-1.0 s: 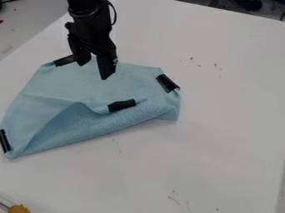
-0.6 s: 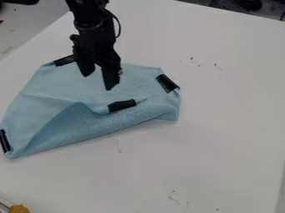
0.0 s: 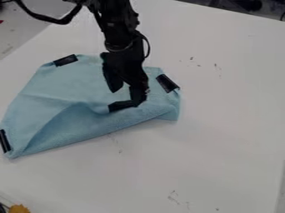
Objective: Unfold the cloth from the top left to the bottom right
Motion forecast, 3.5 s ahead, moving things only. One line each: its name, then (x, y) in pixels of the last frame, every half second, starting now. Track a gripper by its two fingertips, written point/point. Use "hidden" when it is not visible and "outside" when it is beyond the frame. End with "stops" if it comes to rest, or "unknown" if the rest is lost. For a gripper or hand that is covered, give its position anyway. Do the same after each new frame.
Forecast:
light blue cloth: (84, 103) (84, 103) (84, 103) (84, 102) (84, 103) (85, 108) (92, 122) (92, 122)
black robot gripper: (113, 92)/(135, 106) (116, 101)/(135, 113) (119, 106)/(130, 113) (121, 105)/(126, 108) (124, 108)/(129, 111) (130, 129)/(142, 131) (138, 160)/(172, 168) (135, 153)/(170, 165)

